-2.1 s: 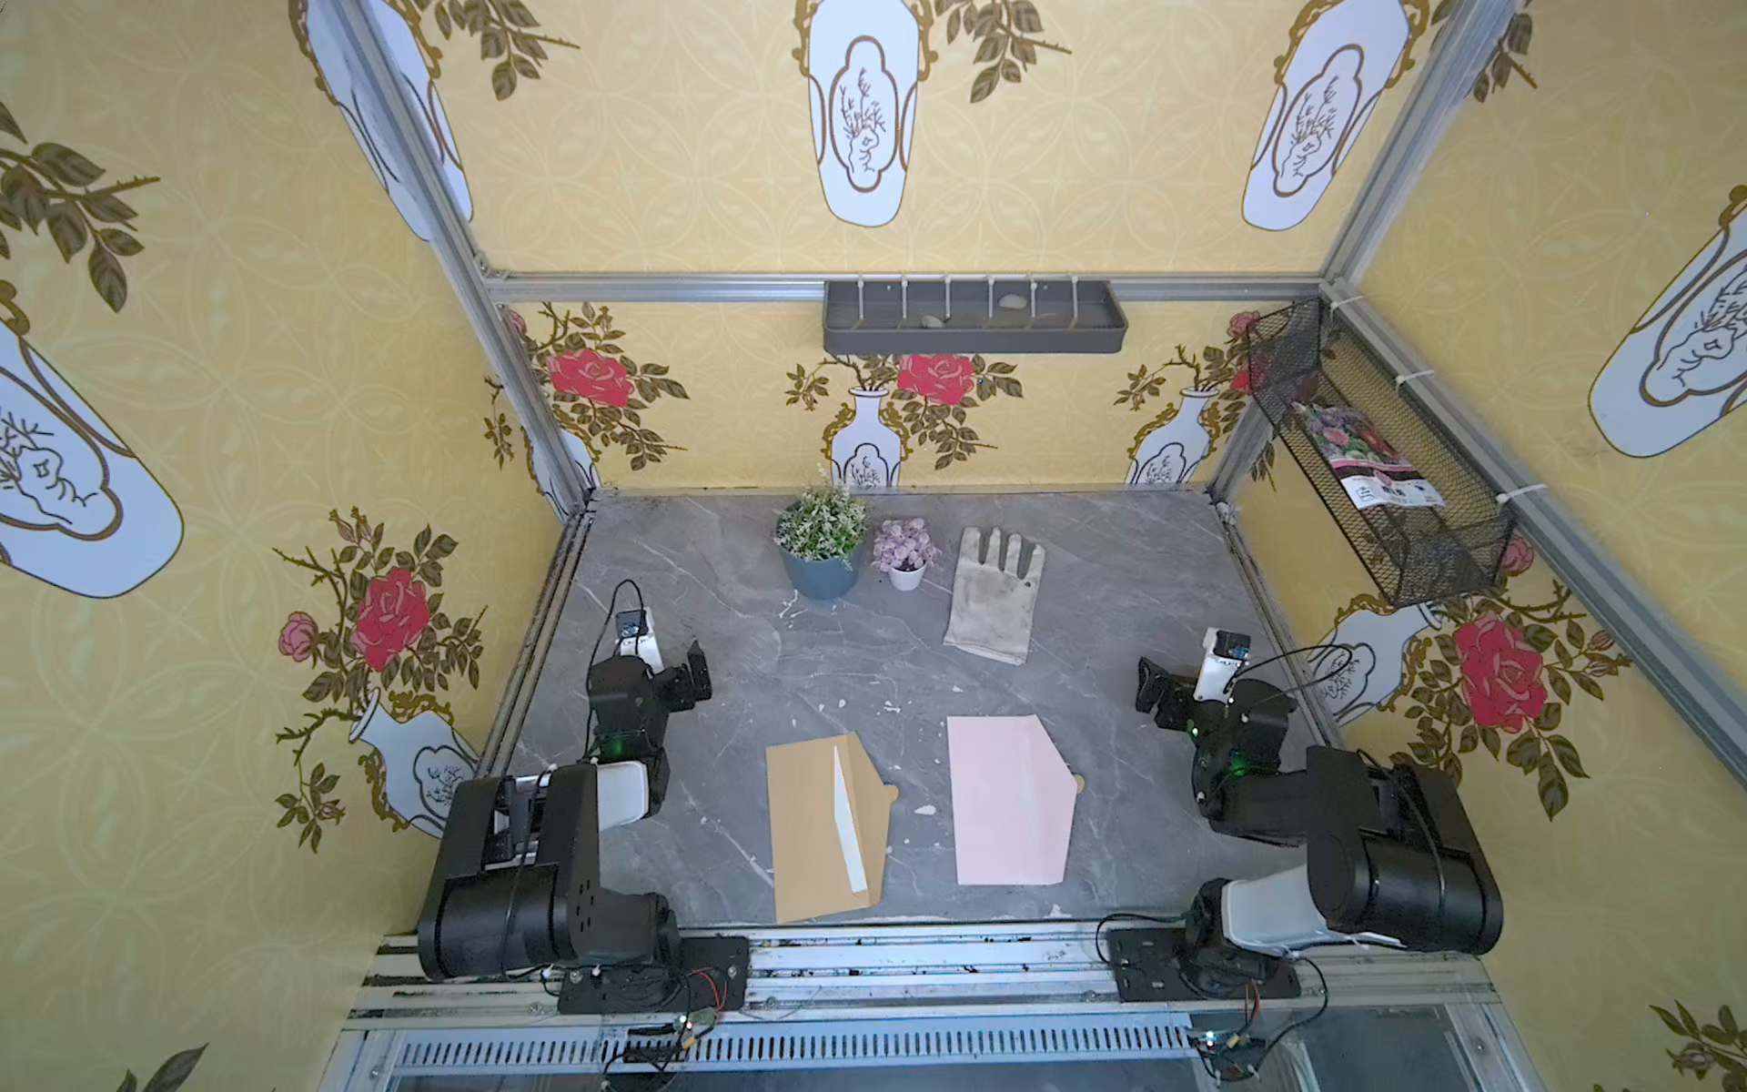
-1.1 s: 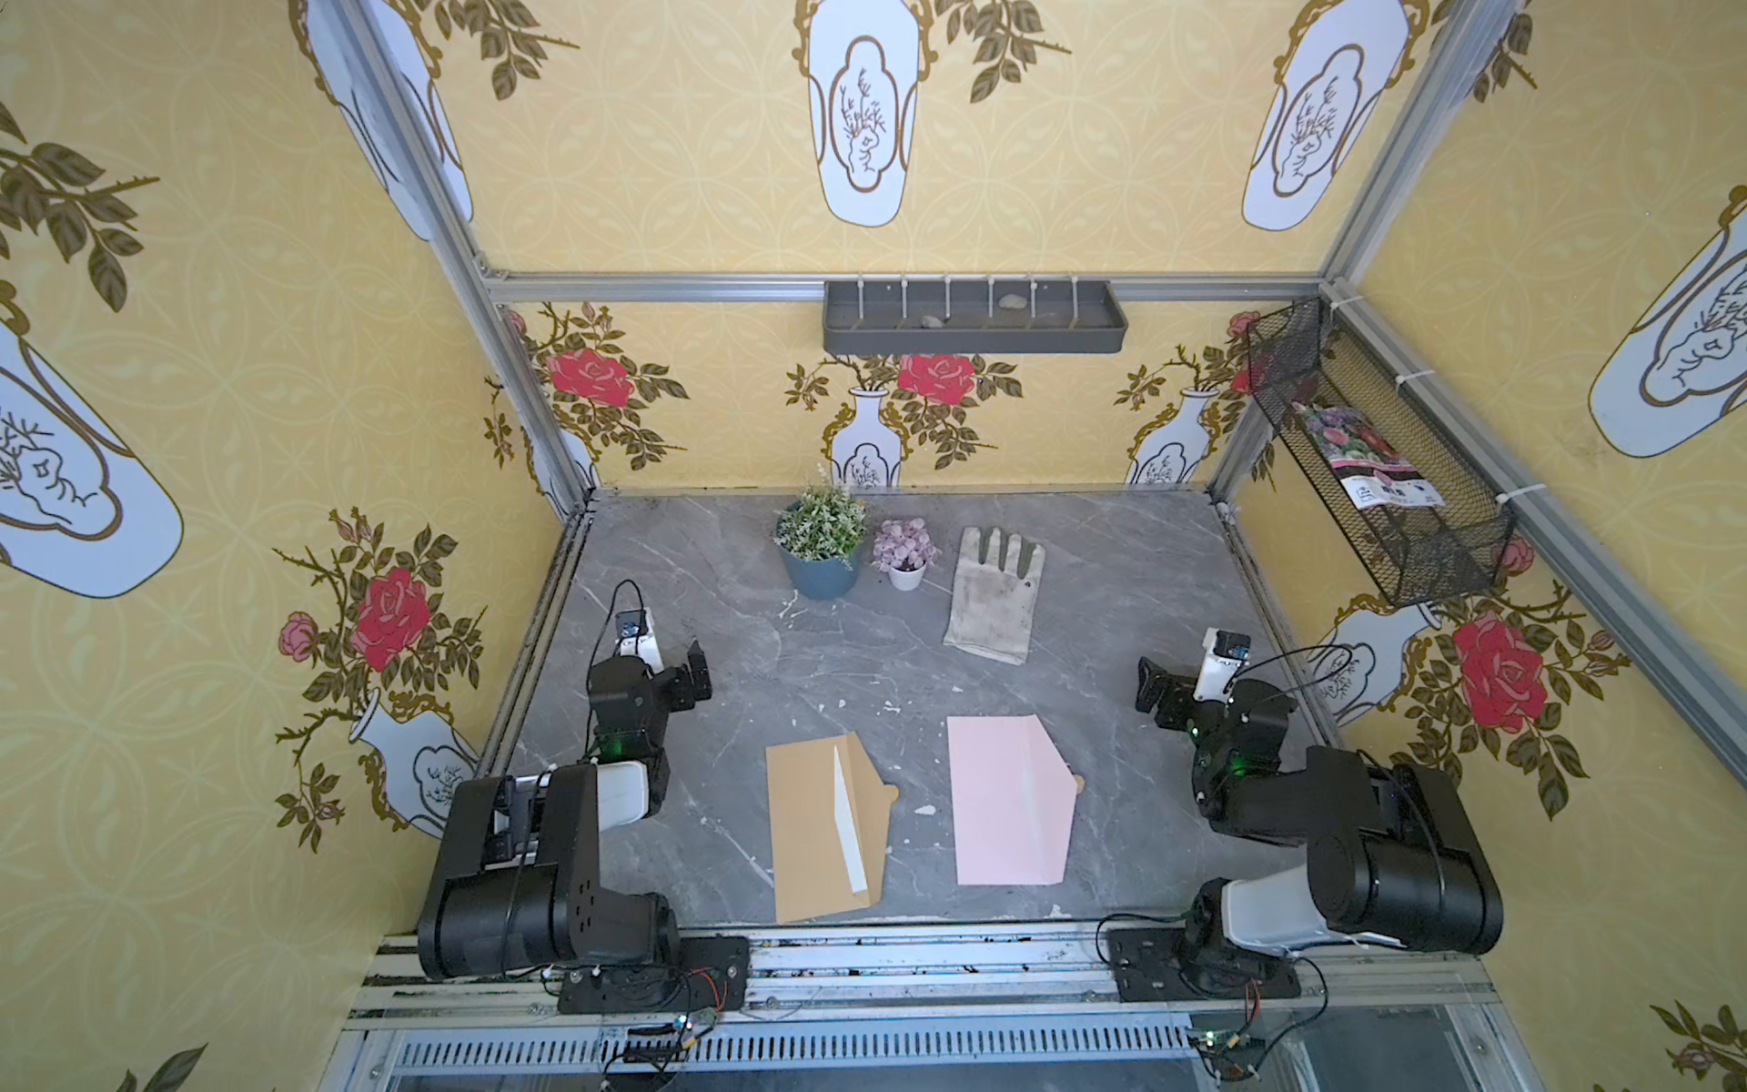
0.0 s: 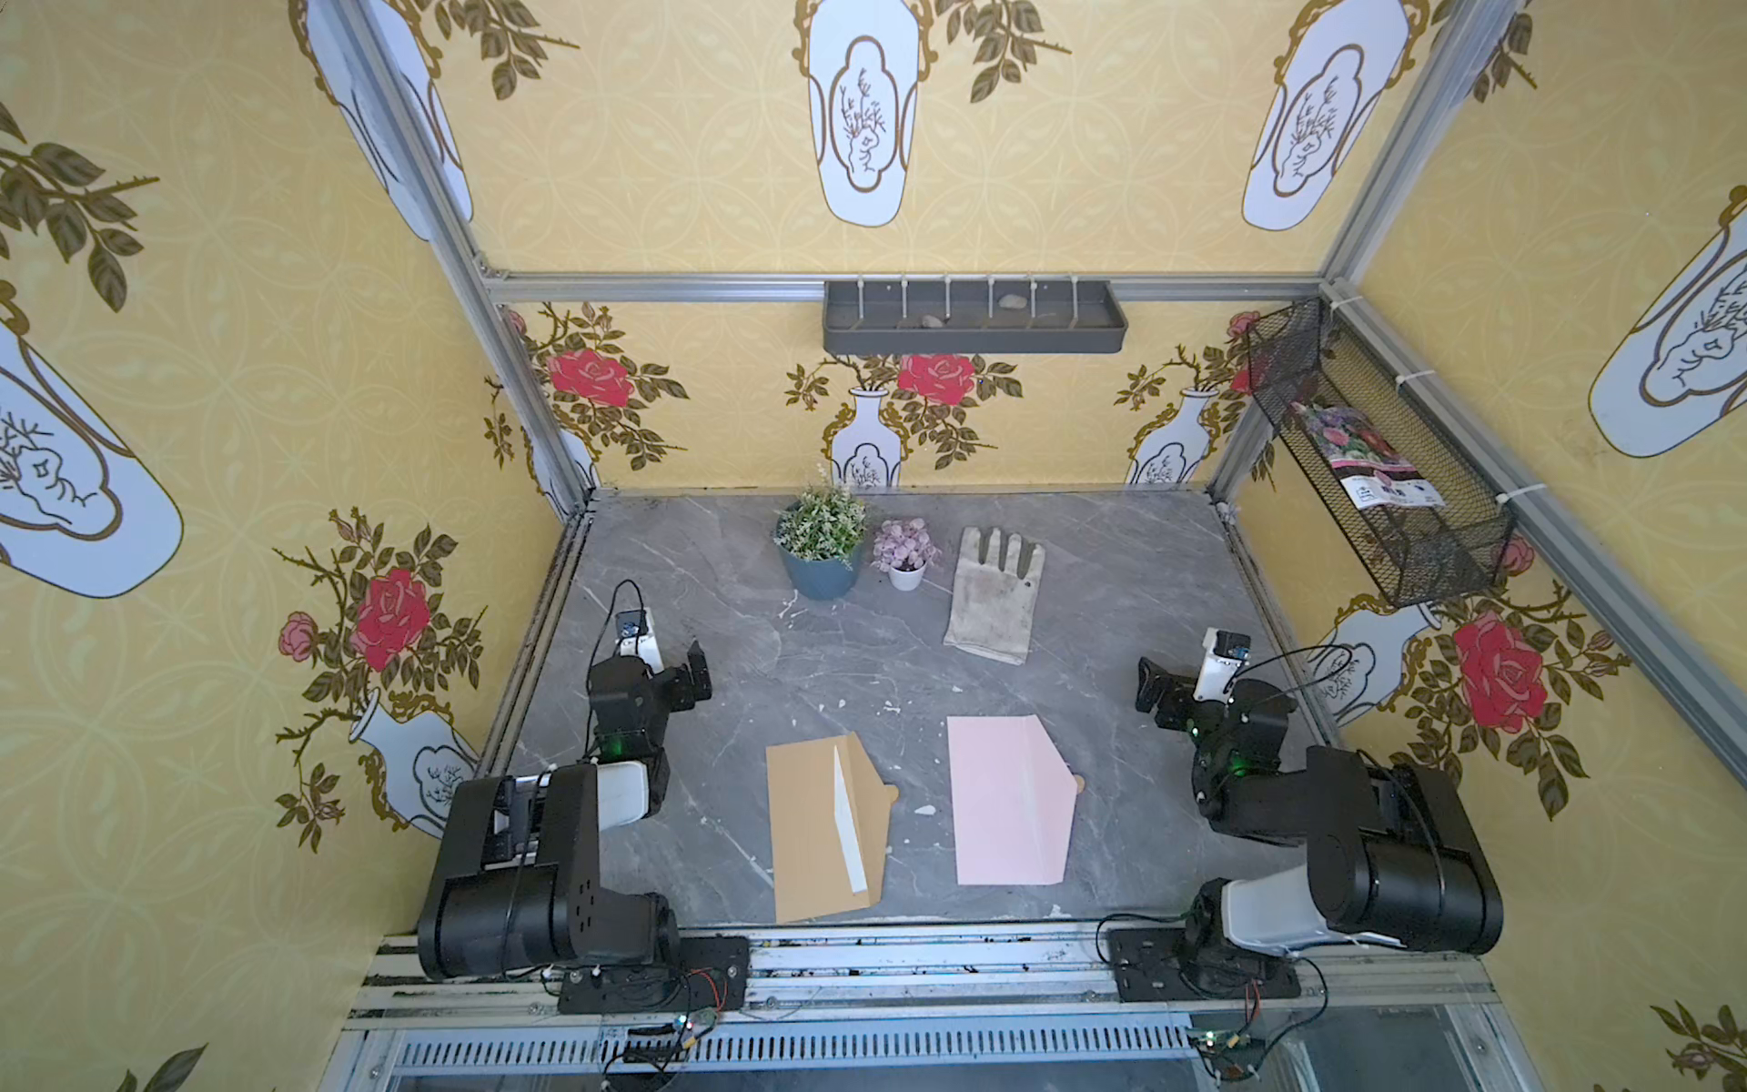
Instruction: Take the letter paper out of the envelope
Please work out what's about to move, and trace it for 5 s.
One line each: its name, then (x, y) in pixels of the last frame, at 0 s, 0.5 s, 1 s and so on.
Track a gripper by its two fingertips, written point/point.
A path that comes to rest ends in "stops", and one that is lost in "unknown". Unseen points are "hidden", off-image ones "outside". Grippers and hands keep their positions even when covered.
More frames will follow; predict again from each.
robot's left gripper: (627, 654)/(694, 645) (627, 654)/(694, 645) (627, 654)/(694, 645) (627, 654)/(694, 645) (665, 607)/(738, 612) (712, 652)/(775, 651) (780, 687)/(840, 696) (786, 723)/(847, 724) (829, 733)/(878, 734) stops

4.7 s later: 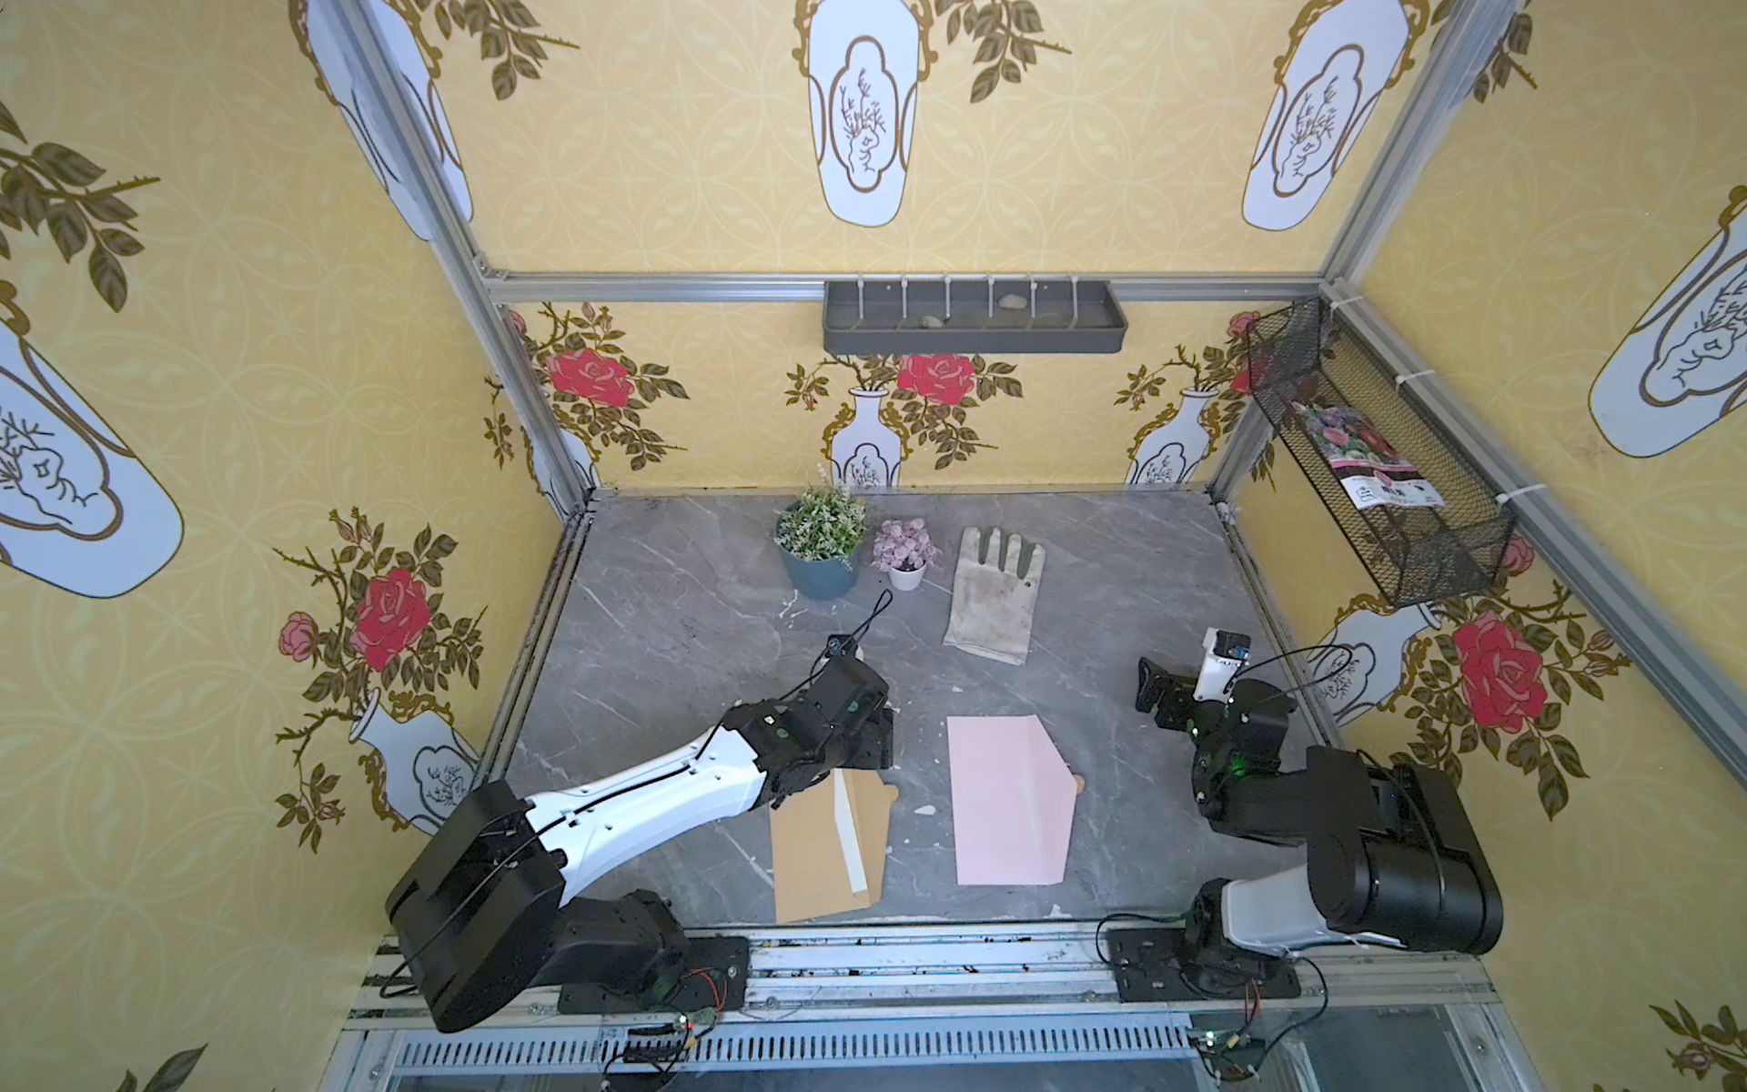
brown envelope: (827, 824) (827, 824) (827, 824) (827, 824) (827, 824) (827, 824) (827, 824) (828, 823) (835, 805) (846, 775) (848, 735)
robot's left gripper: (841, 728)/(891, 730) (825, 719)/(876, 719) (772, 706)/(827, 708) (729, 693)/(785, 688) (746, 684)/(799, 680) (733, 685)/(787, 682) stops
robot's right gripper: (1144, 660)/(1205, 671) (1144, 660)/(1205, 671) (1144, 660)/(1205, 671) (1144, 661)/(1205, 671) (943, 587)/(1004, 554) (891, 718)/(946, 694) (875, 824)/(905, 809) (872, 866)/(911, 852) (869, 823)/(888, 820) (890, 763)/(890, 763) (890, 723)/(891, 723)

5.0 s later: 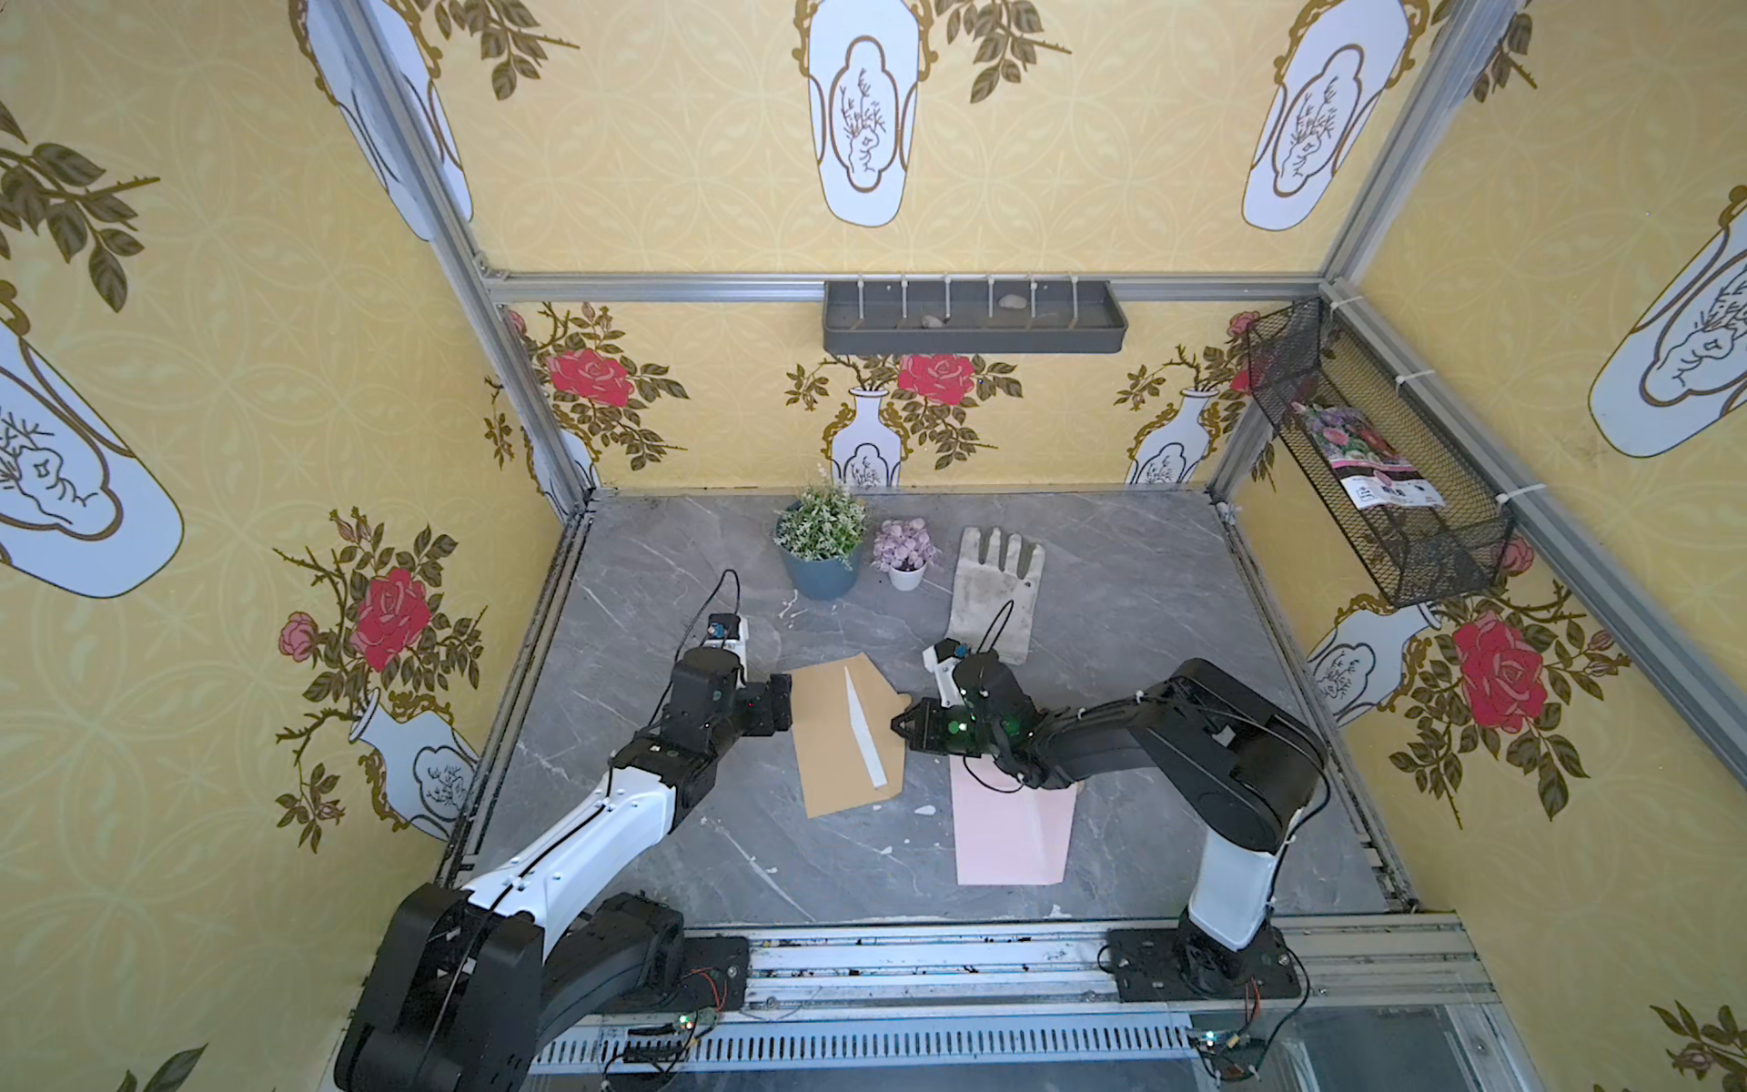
brown envelope: (849, 734) (833, 740) (834, 744) (835, 747) (840, 748) (839, 748) (841, 733) (846, 705) (856, 654) (848, 660) (839, 668)
robot's left gripper: (732, 679)/(788, 679) (734, 681)/(789, 680) (734, 681)/(789, 680) (734, 678)/(789, 678) (756, 678)/(788, 679) (755, 681)/(789, 682) (755, 682)/(789, 682) (754, 679)/(786, 680) (767, 674)/(813, 685) (789, 673)/(828, 688) (797, 671)/(828, 685)
robot's right gripper: (891, 724)/(892, 725) (870, 717)/(871, 717) (876, 726)/(876, 726) (866, 727)/(898, 726) (849, 748)/(886, 740) (867, 748)/(905, 741) (880, 742)/(895, 740) (885, 698)/(886, 698) (904, 653)/(905, 653) (893, 664)/(895, 663) (888, 672)/(889, 672)

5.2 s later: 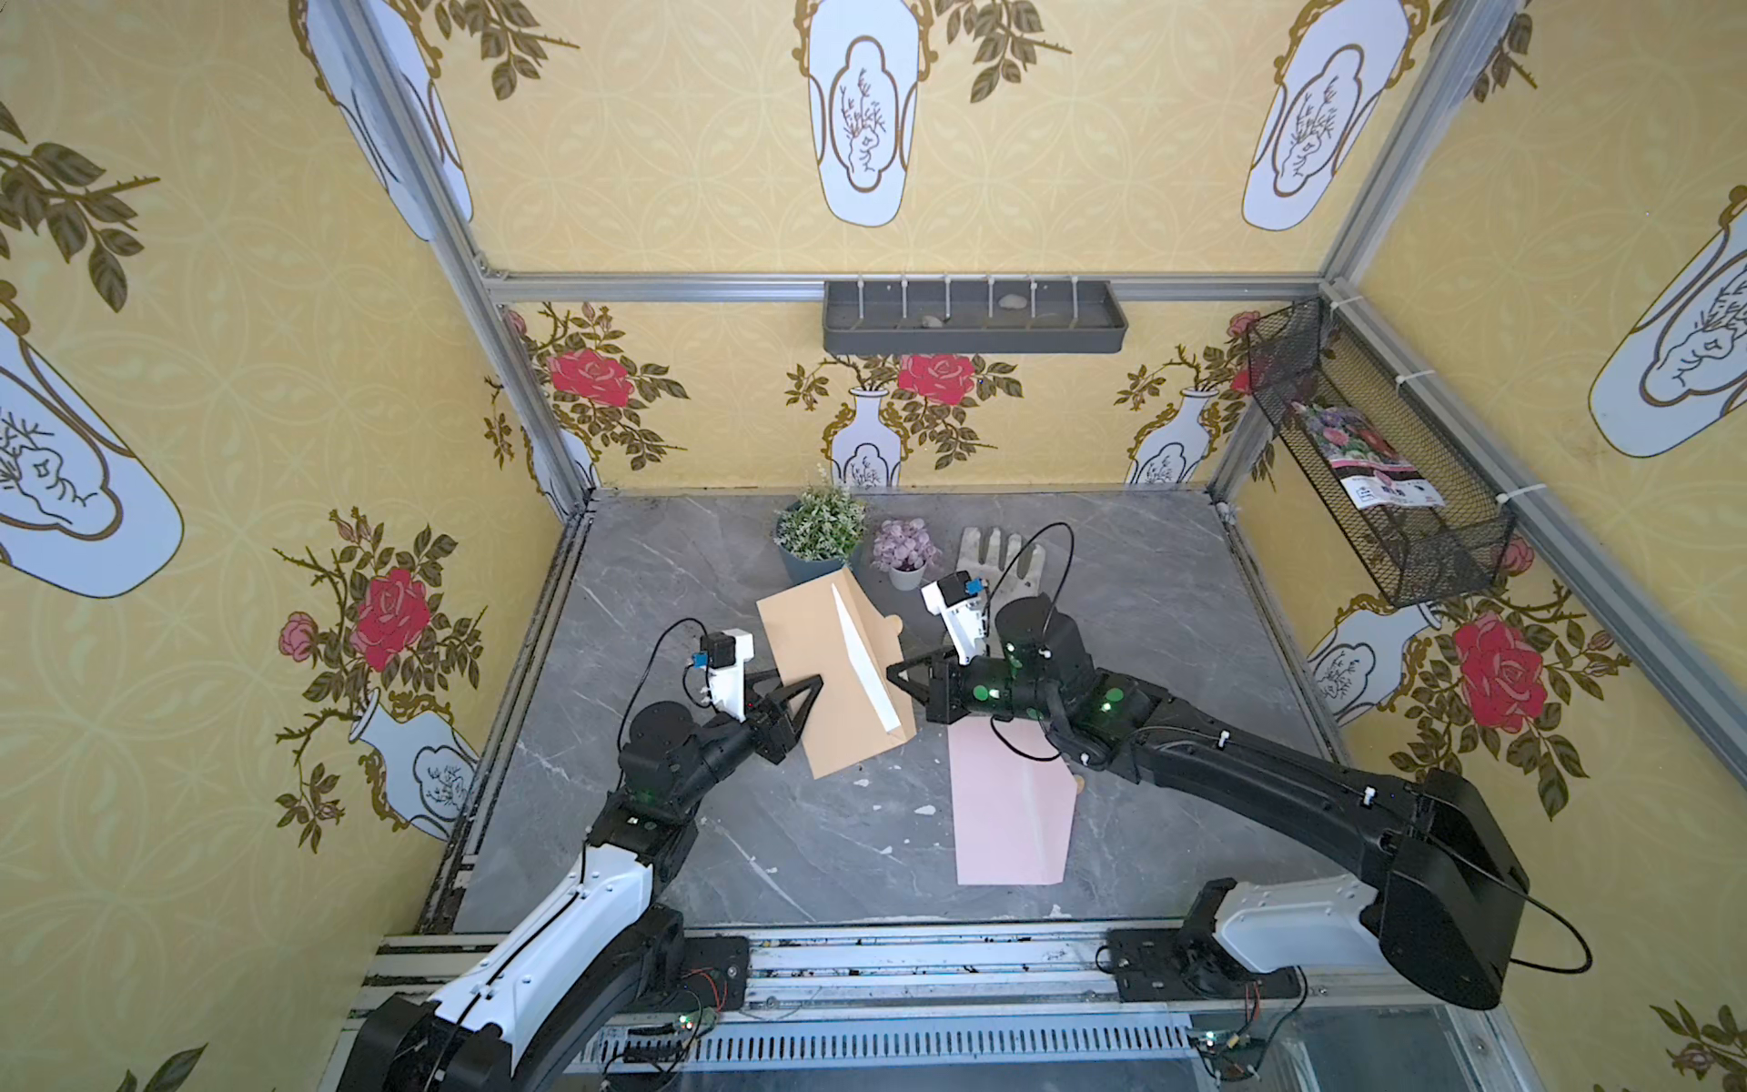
brown envelope: (835, 672) (830, 663) (853, 672) (876, 680) stops
robot's left gripper: (798, 670)/(820, 680) (801, 675)/(802, 676) (813, 682)/(813, 682) (849, 689)/(849, 689) stops
robot's right gripper: (887, 673)/(888, 673) (889, 679)/(910, 673) (869, 684)/(893, 677) (889, 679)/(907, 674) (888, 684)/(900, 680) (897, 679)/(897, 679) (924, 671)/(925, 671) (915, 674)/(926, 672) (893, 676)/(908, 672) stops

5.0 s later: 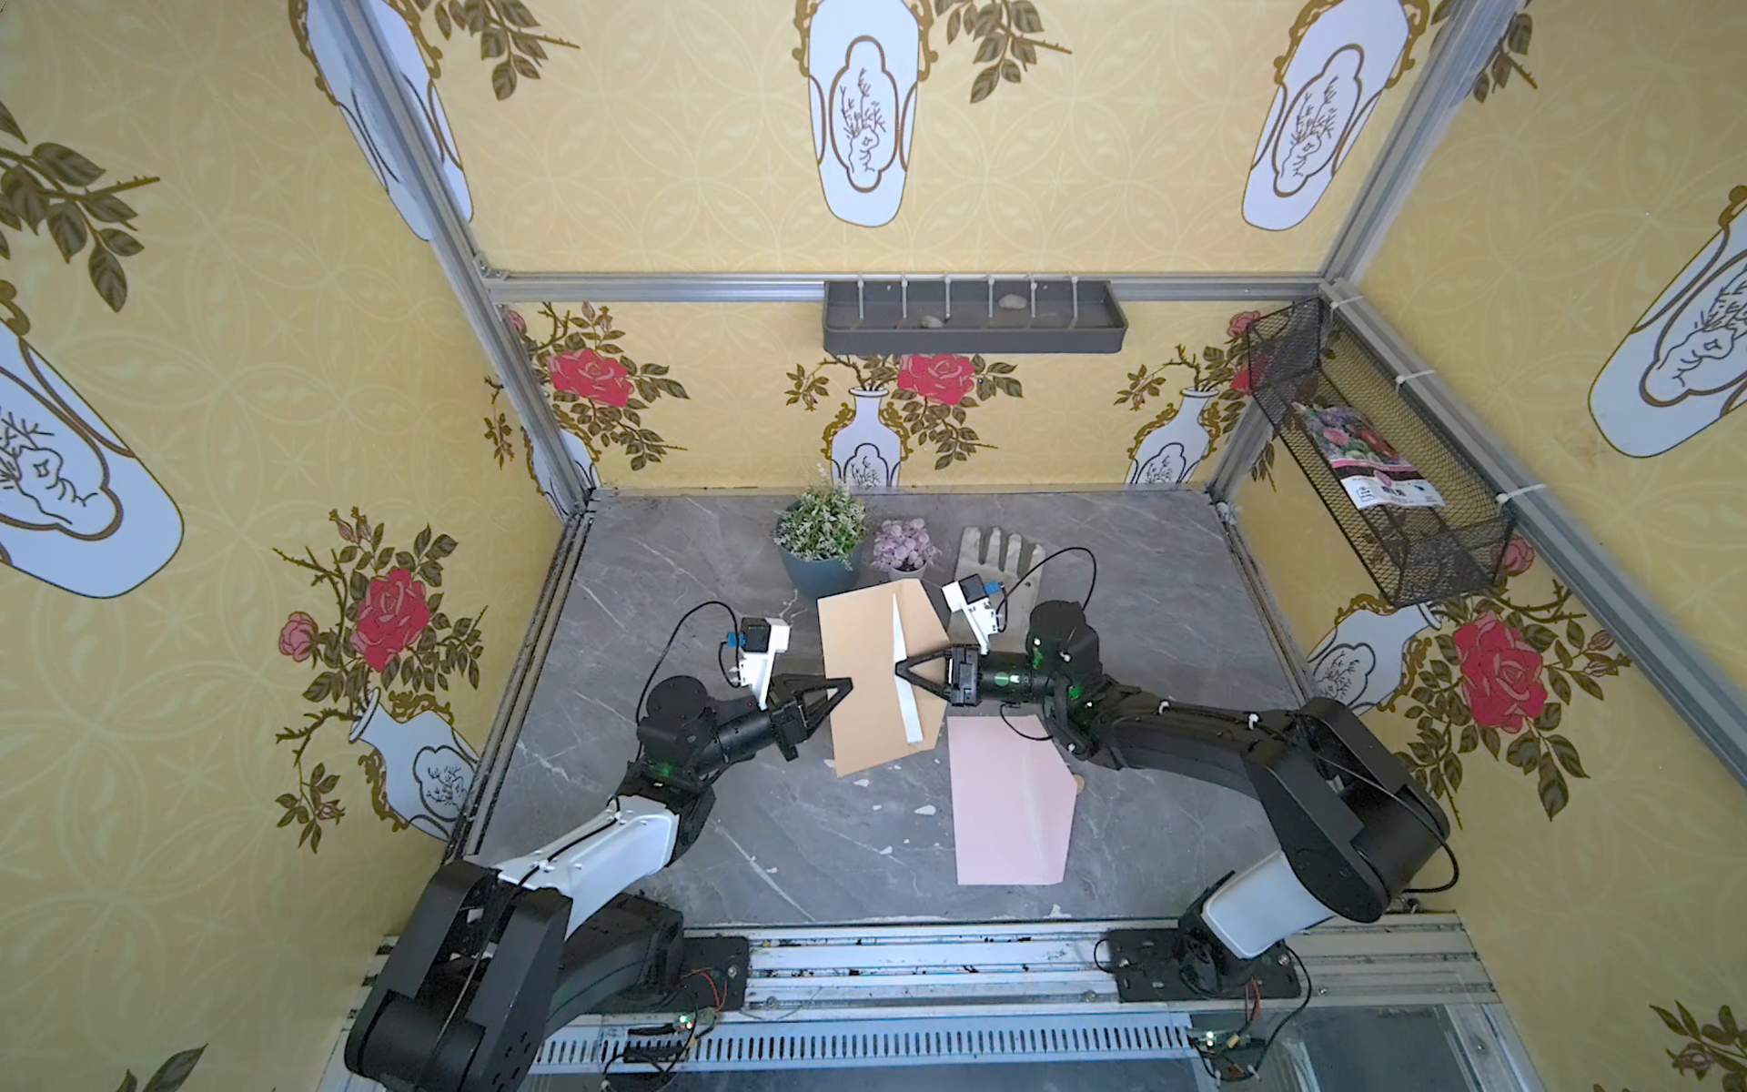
brown envelope: (882, 674) (888, 727) (890, 748) (890, 748) (885, 748) (895, 704) (902, 669) (891, 671) (887, 677) (879, 674) (867, 676)
robot's right gripper: (896, 668)/(897, 668) (926, 665)/(926, 665) (918, 674)/(928, 675) (924, 706)/(956, 709) (915, 713)/(916, 713) (920, 670)/(921, 670) (943, 646)/(944, 646) (935, 647)/(936, 646) (926, 652)/(927, 652) (925, 651)/(926, 651) (909, 654)/(910, 654)

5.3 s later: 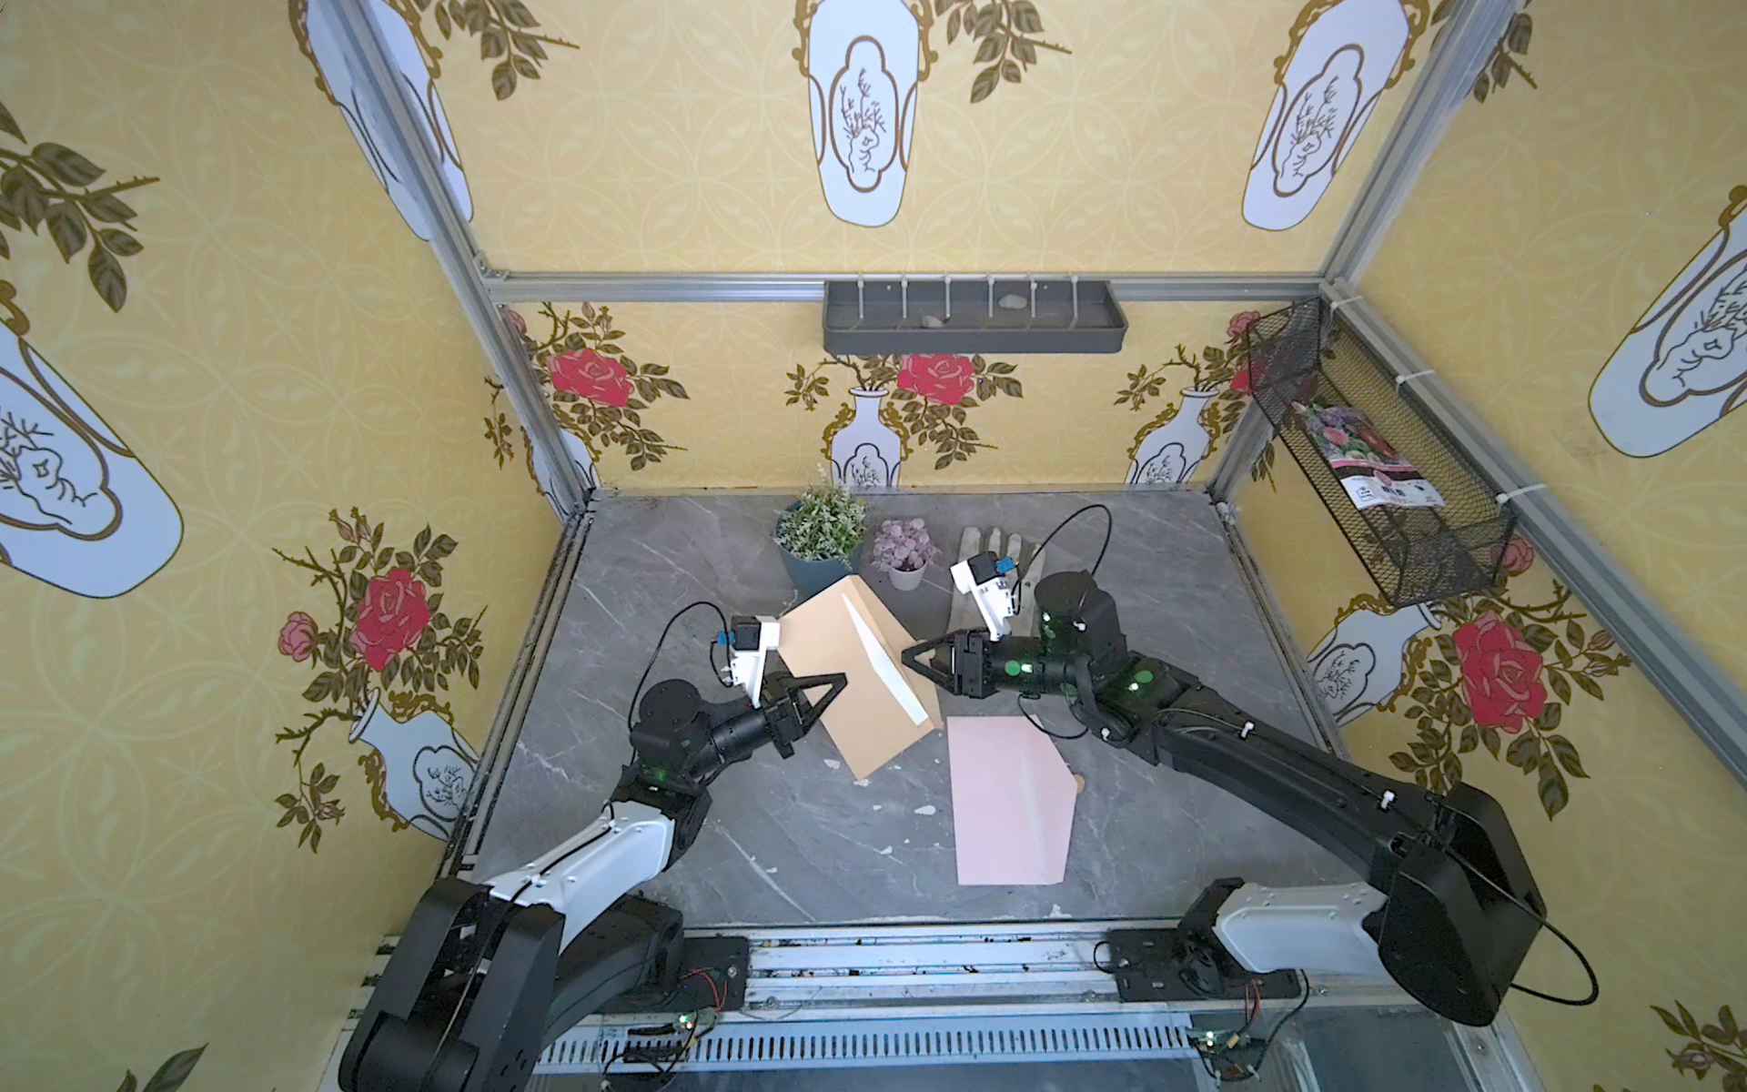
robot's right gripper: (903, 657)/(916, 654) (889, 685)/(905, 675) (897, 673)/(917, 664) (905, 672)/(926, 664) (901, 672)/(921, 665) (896, 673)/(917, 666) (889, 675)/(903, 668) (889, 668)/(892, 666) (871, 662)/(873, 661) stops

